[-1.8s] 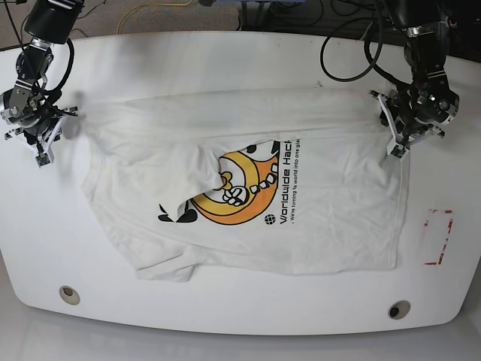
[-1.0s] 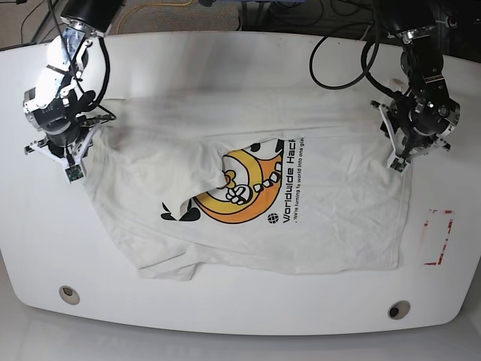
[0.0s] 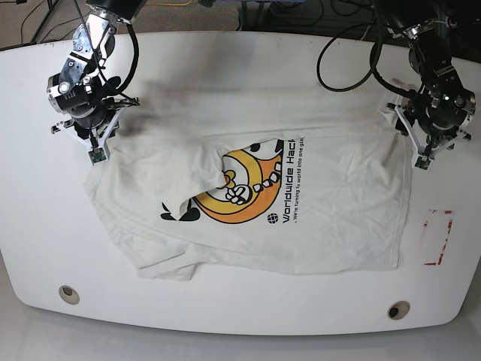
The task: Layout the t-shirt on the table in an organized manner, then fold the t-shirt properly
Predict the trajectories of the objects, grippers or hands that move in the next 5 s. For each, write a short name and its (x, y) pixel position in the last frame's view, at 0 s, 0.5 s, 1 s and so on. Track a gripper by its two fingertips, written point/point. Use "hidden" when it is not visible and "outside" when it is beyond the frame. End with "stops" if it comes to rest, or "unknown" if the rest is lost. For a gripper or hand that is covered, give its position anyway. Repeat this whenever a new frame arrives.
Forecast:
white printed t-shirt: (250, 180) (250, 180) (250, 180) (250, 180) (250, 180) (249, 181) (249, 181) (248, 182) (247, 183) (243, 167) (240, 152)
robot's left gripper: (424, 144)/(404, 137) (409, 134)/(398, 130) (413, 125)/(394, 118) (422, 127)/(400, 120) (430, 124)/(409, 118) (426, 122)/(403, 116) (411, 117)/(387, 110) (401, 114)/(378, 108) (382, 112)/(377, 110) (388, 94)/(384, 91) (399, 84)/(394, 82)
robot's right gripper: (110, 135)/(104, 137) (121, 132)/(116, 134) (114, 134)/(101, 137) (107, 123)/(80, 127) (100, 129)/(89, 130) (100, 129)/(91, 130) (100, 129)/(91, 130) (100, 129)/(91, 130) (98, 129)/(94, 130) (89, 113)/(86, 114) (81, 84)/(78, 85)

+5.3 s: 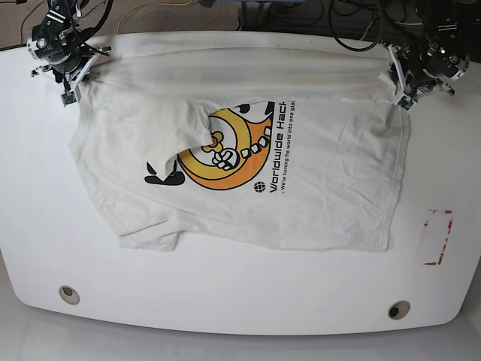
robot's left gripper: (407, 83)/(397, 77) (417, 78)/(400, 66) (421, 89)/(402, 75) (419, 112)/(398, 98) (430, 139)/(408, 127) (442, 206)/(419, 197) (437, 238)/(415, 236) (425, 231)/(404, 228) (426, 222)/(406, 219) (428, 223)/(408, 220) (423, 229)/(404, 229)
robot's right gripper: (81, 79)/(78, 79) (81, 73)/(78, 73) (88, 74)/(54, 80) (82, 94)/(47, 99) (79, 125)/(44, 131) (86, 173)/(52, 178) (92, 221)/(62, 221) (123, 248)/(96, 246) (117, 218)/(91, 215) (114, 208)/(92, 206) (111, 206)/(109, 206)

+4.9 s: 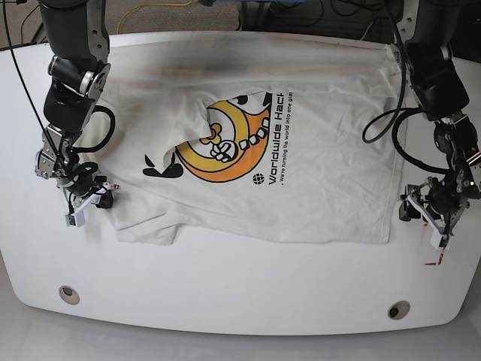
white printed t-shirt: (239, 138) (239, 138) (239, 138) (239, 138) (239, 138) (239, 140) (240, 146) (240, 142) (240, 132) (238, 118) (237, 107)
robot's left gripper: (424, 224)/(404, 223) (426, 229)/(403, 235) (404, 228)/(382, 234) (395, 229)/(372, 235) (376, 232)/(364, 235) (372, 232)/(371, 232) (376, 246)/(376, 246) (386, 235)/(385, 235) (400, 209)/(400, 209) (401, 169)/(400, 169) (397, 140)/(395, 138)
robot's right gripper: (109, 206)/(107, 206) (111, 206)/(110, 206) (112, 206)/(110, 206) (112, 206)/(111, 206) (112, 206)/(111, 206) (110, 207)/(108, 207) (95, 224)/(93, 224) (81, 218)/(79, 218) (69, 203)/(67, 203) (70, 167)/(69, 167) (86, 141)/(76, 143)

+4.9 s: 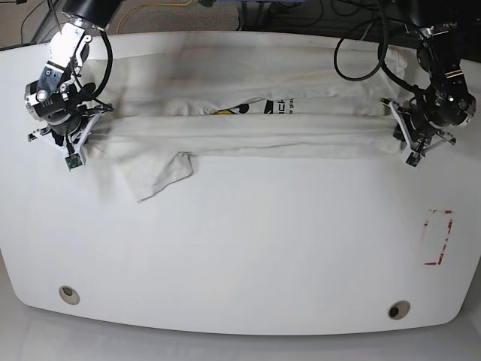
robot's left gripper: (398, 141)/(397, 141) (411, 135)/(390, 124) (414, 148)/(393, 137) stops
robot's right gripper: (82, 144)/(79, 144) (98, 137)/(66, 146) (120, 180)/(87, 186) (146, 194)/(117, 197) (154, 188)/(127, 190) (140, 187)/(139, 187) (138, 188)/(138, 188) (159, 167)/(158, 167) (178, 136)/(178, 136) (196, 99)/(196, 100) (196, 75)/(184, 88)

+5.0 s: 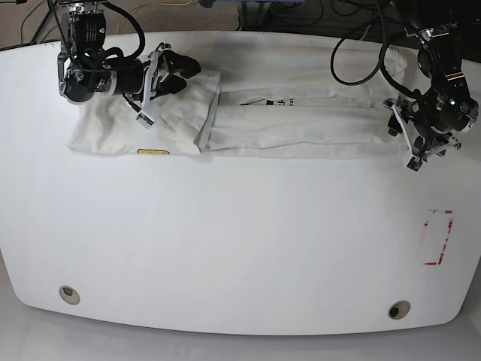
white printed t-shirt: (238, 102) (238, 102) (238, 102) (239, 117) (240, 132) (237, 131) (234, 130) (231, 129) (238, 136) stops
robot's left gripper: (412, 148)/(392, 137) (407, 157)/(386, 146) (382, 125)/(371, 120) (381, 123)/(370, 118) (372, 142)/(362, 137) (376, 147)/(366, 141) (379, 152)/(368, 146) stops
robot's right gripper: (196, 75)/(184, 88) (167, 118)/(152, 128) (166, 124)/(160, 127) (143, 129)/(137, 131) (145, 159)/(139, 160) (116, 168)/(110, 170) (130, 177)/(123, 179) (158, 166)/(151, 168) (180, 169)/(174, 170) (160, 182)/(153, 184) (113, 178)/(106, 180)

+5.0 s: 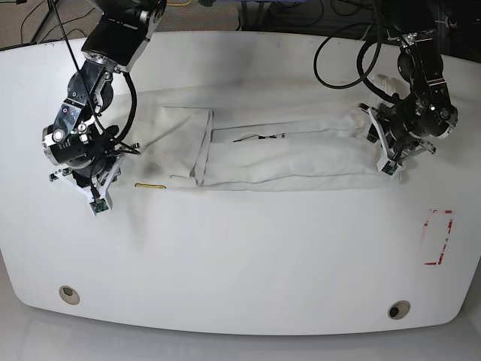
robot's left gripper: (380, 149)/(370, 143) (398, 159)/(373, 149) (419, 151)/(396, 149) (415, 133)/(398, 134) (397, 139)/(381, 140) (379, 146)/(363, 146) (373, 147)/(370, 147) (377, 150)/(367, 150) (377, 153)/(362, 153) (363, 152)/(361, 152) (364, 167)/(361, 166)
robot's right gripper: (113, 178)/(106, 180) (137, 156)/(131, 158) (141, 153)/(134, 155) (141, 153)/(134, 155) (142, 153)/(135, 155) (142, 153)/(135, 155) (142, 152)/(135, 154) (142, 152)/(135, 154) (142, 152)/(136, 154) (147, 152)/(140, 154) (147, 152)/(140, 154)

